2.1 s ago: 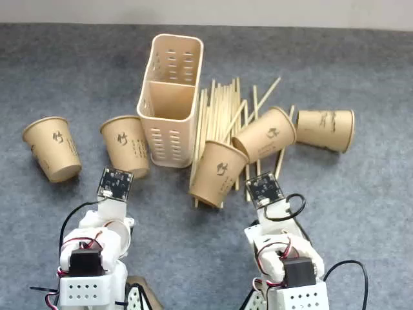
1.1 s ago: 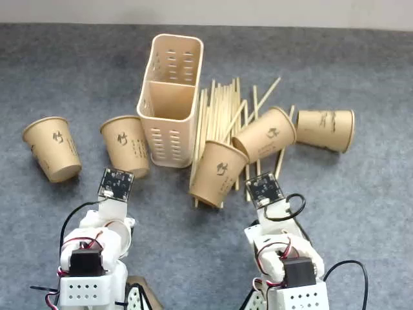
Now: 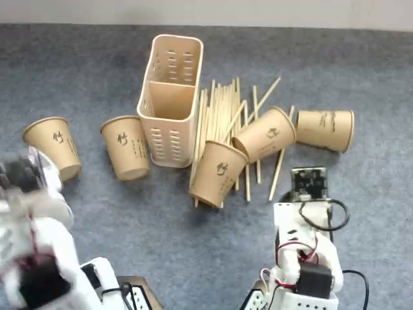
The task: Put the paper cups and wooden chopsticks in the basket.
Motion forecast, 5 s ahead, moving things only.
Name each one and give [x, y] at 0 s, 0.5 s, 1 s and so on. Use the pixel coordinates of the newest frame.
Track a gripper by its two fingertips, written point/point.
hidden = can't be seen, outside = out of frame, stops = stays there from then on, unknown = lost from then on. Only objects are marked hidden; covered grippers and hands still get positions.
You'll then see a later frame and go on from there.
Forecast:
brown paper cup: [53, 149] [53, 149] [53, 149] [53, 149] [47, 144] [61, 81] hidden hidden hidden [139, 28] [149, 26]
beige plastic basket: [171, 101] [171, 101] [171, 101] [171, 101] [171, 101] [171, 101] [171, 101] [169, 101] [165, 100] [161, 100] [166, 100]
left gripper: [37, 161]/[49, 163] [15, 116]/[34, 113] [29, 121]/[45, 121] [43, 126]/[57, 129] [48, 123]/[58, 126] [58, 65]/[66, 66] [131, 29]/[138, 32] [169, 30]/[177, 32] [163, 31]/[170, 34] [156, 33]/[164, 36] [161, 30]/[169, 33]
right gripper: [284, 196]/[306, 196] [272, 200]/[293, 198] [272, 200]/[293, 198] [272, 200]/[293, 198] [272, 198]/[294, 196] stops

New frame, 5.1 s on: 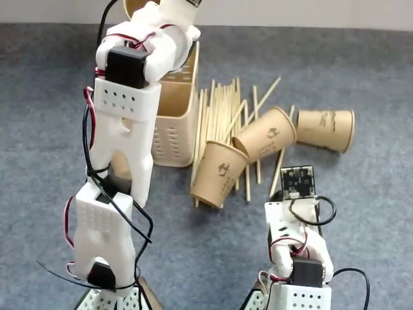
brown paper cup: [152, 25] [159, 29] [165, 39] hidden [174, 60] stops
brown paper cup: [125, 147] [125, 147] [125, 147] [125, 147] [125, 147] [125, 147] [125, 147] [125, 148] [127, 150] [128, 151] [133, 91]
left gripper: [163, 30]/[170, 32] [169, 34]/[177, 36] [176, 47]/[186, 50] [161, 54]/[178, 59] [60, 52]/[80, 53] [38, 125]/[62, 124] [48, 133]/[75, 129] [53, 121]/[78, 114] [76, 124]/[96, 120] [98, 128]/[114, 126] [110, 76]/[122, 76]
right gripper: [272, 195]/[294, 195] [272, 195]/[294, 195] [270, 194]/[292, 194] [272, 194]/[294, 194] [281, 194]/[304, 194] [279, 165]/[303, 165] [272, 139]/[301, 139] [273, 146]/[303, 146] [277, 165]/[305, 167] [281, 184]/[308, 187] [276, 199]/[302, 202]

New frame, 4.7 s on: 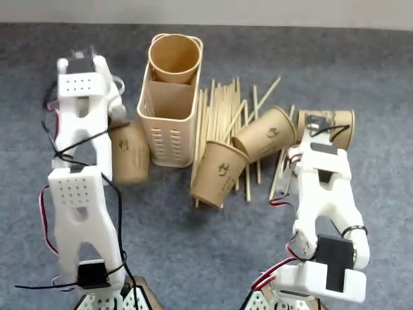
brown paper cup: [128, 152] [135, 51] [148, 22] [165, 42] [176, 54] stops
brown paper cup: [326, 130] [326, 130] [326, 130] [326, 130] [326, 130] [326, 130] [325, 127] [322, 126] [321, 121] [335, 116] [337, 117]
left gripper: [107, 129]/[121, 128] [113, 41]/[122, 41] [122, 11]/[134, 12] [134, 20]/[154, 21] [95, 40]/[118, 38] [13, 81]/[35, 73] [34, 108]/[56, 101] [35, 110]/[57, 104] [35, 110]/[57, 104] [35, 111]/[58, 105] [37, 114]/[60, 108]
right gripper: [283, 191]/[308, 195] [272, 205]/[297, 207] [267, 212]/[293, 213] [267, 214]/[293, 215] [284, 202]/[311, 204] [333, 147]/[359, 155] [337, 127]/[356, 138] [336, 124]/[348, 134] [336, 110]/[349, 117] [332, 63]/[350, 66] [322, 89]/[341, 86]

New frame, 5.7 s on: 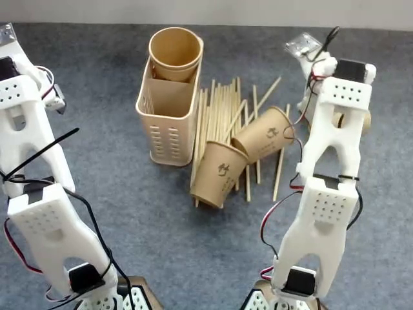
brown paper cup: [341, 119] [341, 119] [343, 119] [337, 109] [307, 68] [239, 54] [178, 75] [216, 113] [221, 119] [219, 117] [217, 116]
brown paper cup: [265, 134] [265, 134] [265, 134] [265, 134] [265, 134] hidden hidden hidden hidden hidden [279, 152]
brown paper cup: [218, 174] [218, 174] [218, 174] [218, 174] [218, 174] [218, 174] [217, 175] [213, 184] stops
left gripper: [39, 119]/[63, 114] [35, 121]/[58, 116] [35, 121]/[58, 116] [35, 121]/[58, 116] [35, 121]/[58, 116] [35, 121]/[58, 116] [36, 122]/[58, 116] [36, 124]/[59, 118] [54, 136]/[78, 132] [76, 150]/[101, 149] [89, 158]/[116, 159]
right gripper: [307, 125]/[328, 114] [308, 127]/[327, 115] [324, 123]/[334, 115] [330, 112]/[337, 108] [313, 71]/[321, 67] [253, 49]/[261, 44] [191, 53]/[202, 46] [205, 52]/[232, 43] [231, 75]/[259, 70] [260, 105]/[287, 105] [286, 126]/[312, 129]

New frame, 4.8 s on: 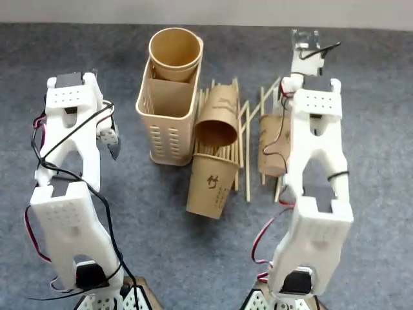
brown paper cup: [278, 145] [281, 161] [278, 160] [277, 162] [276, 165] [276, 165] [276, 166] [274, 176] [271, 191] [268, 206] [273, 207]
right gripper: [277, 123]/[303, 125] [299, 132]/[324, 134] [303, 139]/[328, 142] [294, 147]/[320, 148] [285, 154]/[313, 154] [281, 141]/[308, 142] [283, 132]/[310, 133] [286, 143]/[313, 145] [288, 165]/[315, 166] [290, 186]/[316, 187] [291, 196]/[312, 197]

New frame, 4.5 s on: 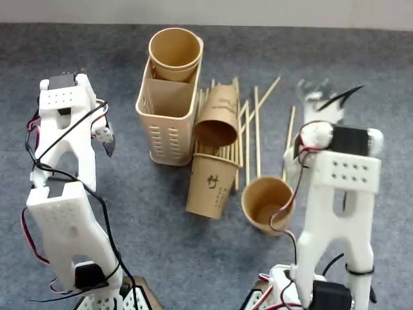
brown paper cup: [268, 206] [273, 207] [278, 208] [283, 209] [288, 113] [188, 47] [181, 55] [175, 47] [169, 36] [164, 43] [160, 54]
right gripper: [290, 186]/[316, 187] [291, 196]/[312, 197] [292, 207]/[308, 207] [293, 217]/[305, 217] [308, 120]/[317, 119] [209, 52]/[217, 48] [199, 58]/[207, 55] [192, 49]/[200, 45] [186, 35]/[194, 31] [180, 36]/[186, 26] [176, 42]/[182, 29]

